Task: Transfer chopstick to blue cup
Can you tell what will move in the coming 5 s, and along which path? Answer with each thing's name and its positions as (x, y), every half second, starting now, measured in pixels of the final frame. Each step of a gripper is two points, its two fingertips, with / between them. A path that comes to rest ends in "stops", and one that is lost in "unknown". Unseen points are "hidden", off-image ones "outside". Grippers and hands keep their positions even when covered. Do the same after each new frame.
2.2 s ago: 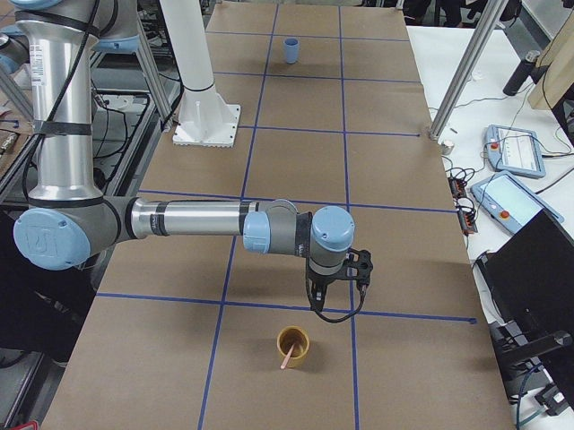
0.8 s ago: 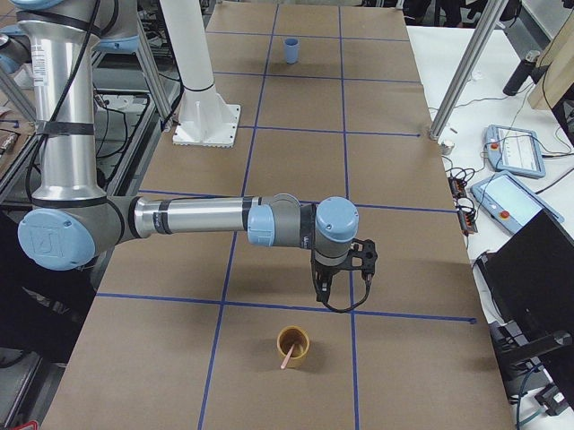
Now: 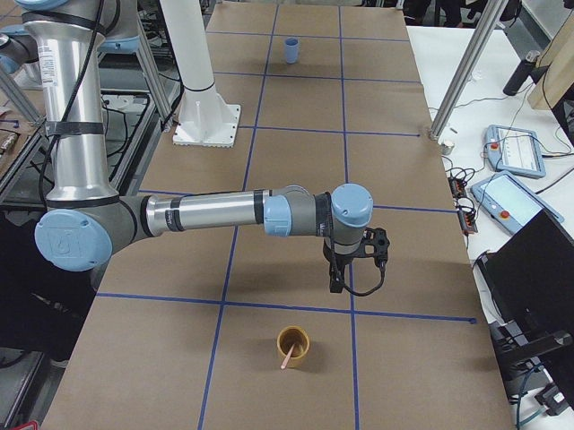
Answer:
blue cup: (291, 50) (291, 50) (291, 50) (291, 50) (291, 50) (291, 50) (291, 50) (294, 51) (300, 52) (306, 54) (317, 66)
robot's left gripper: outside/(323, 2) (322, 2)/(321, 9) (317, 3)/(316, 10) (308, 20)/(310, 25) (298, 33)/(299, 38) (293, 37)/(294, 42) (290, 38)/(290, 44) (289, 43)/(289, 46) (290, 45)/(290, 46) (295, 47)/(295, 47) (319, 54)/(319, 55)

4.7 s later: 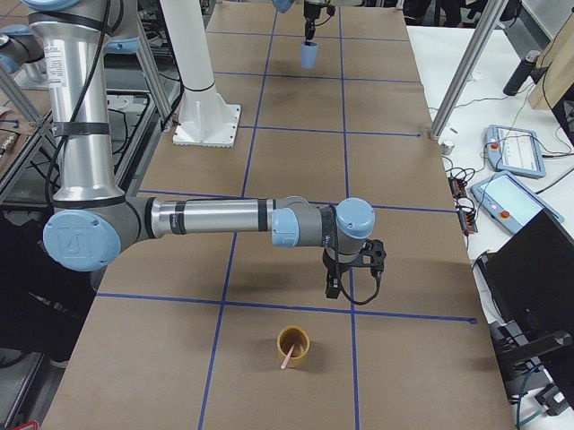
blue cup: (309, 55) (326, 77) (337, 95) (334, 105) (331, 115) stops
robot's left gripper: (305, 51)/(306, 51) (326, 64)/(326, 65) (333, 94)/(333, 94) (329, 106)/(329, 107) (326, 110)/(326, 110) (322, 110)/(324, 114) (324, 98)/(329, 106) (324, 81)/(329, 90) stops
robot's right gripper: (331, 263)/(329, 293) (331, 261)/(330, 291) (333, 263)/(333, 293) (335, 268)/(337, 298) (336, 267)/(337, 298) (336, 266)/(338, 297) (336, 267)/(338, 297) (332, 279)/(335, 311) (321, 307)/(336, 339) (297, 321)/(322, 350) (275, 336)/(301, 365)

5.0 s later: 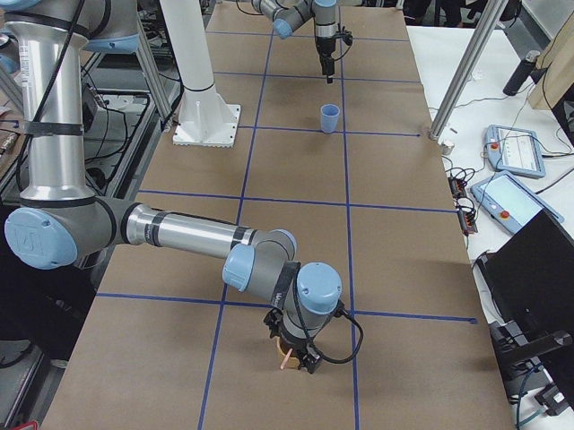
pink chopstick: (288, 357) (288, 357) (288, 357) hidden hidden hidden hidden hidden hidden hidden (398, 176)
yellow-brown cup: (293, 347) hidden hidden hidden (307, 352) stops
robot's left gripper: (323, 78)/(327, 86) (322, 78)/(327, 86) (322, 78)/(327, 86) (322, 78)/(326, 85) (321, 76)/(325, 83) (321, 75)/(325, 82) (320, 75)/(324, 82) (320, 74)/(324, 81) (320, 74)/(324, 81) (320, 74)/(324, 81) (323, 64)/(326, 71)
robot's right gripper: (275, 337)/(300, 365) (268, 351)/(293, 380) (269, 360)/(288, 382) (270, 369)/(279, 380) (273, 375)/(275, 377) (277, 372)/(279, 375) (277, 373)/(279, 376) (280, 365)/(282, 367) (299, 342)/(302, 345) (333, 296)/(335, 298) (368, 207)/(369, 209)

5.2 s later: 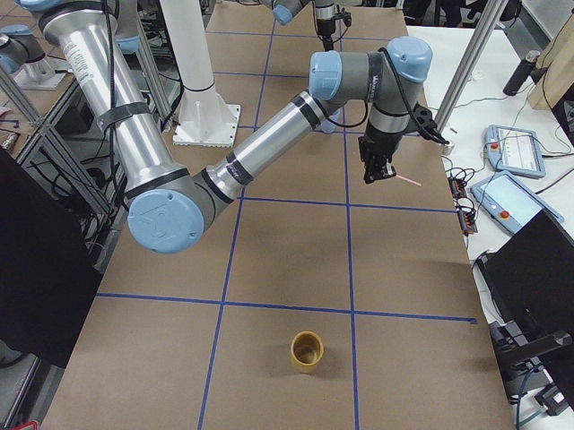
pink chopstick: (398, 176) (379, 126) (360, 87) (337, 72) (328, 79) (321, 88) (321, 95) (324, 100) (323, 104) stops
robot's left gripper: (326, 60)/(328, 68) (332, 45)/(333, 53) (334, 27)/(334, 34) (335, 20)/(334, 28) stops
robot's right gripper: (367, 181)/(368, 183) (350, 116)/(350, 118) (332, 76)/(332, 78) (314, 60)/(313, 62) (302, 71)/(302, 73) (299, 76)/(298, 77) (300, 82)/(299, 83) (303, 88)/(303, 89) (308, 82)/(304, 92) (327, 74)/(321, 91) (355, 119)/(354, 139)

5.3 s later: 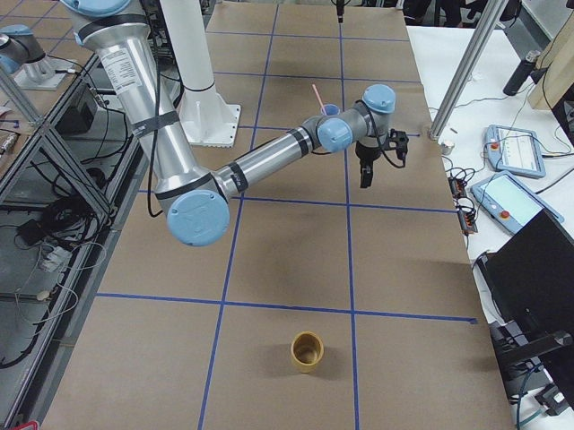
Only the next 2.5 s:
robot's left gripper: (339, 17)/(338, 25) (334, 8)/(332, 17) (324, 6)/(323, 15) outside/(323, 6) outside/(325, 1) outside/(326, 1)
robot's right gripper: (362, 164)/(363, 185) (362, 241)/(369, 269) (329, 286)/(334, 318) (326, 289)/(329, 321) (330, 284)/(333, 316) (332, 280)/(335, 312)

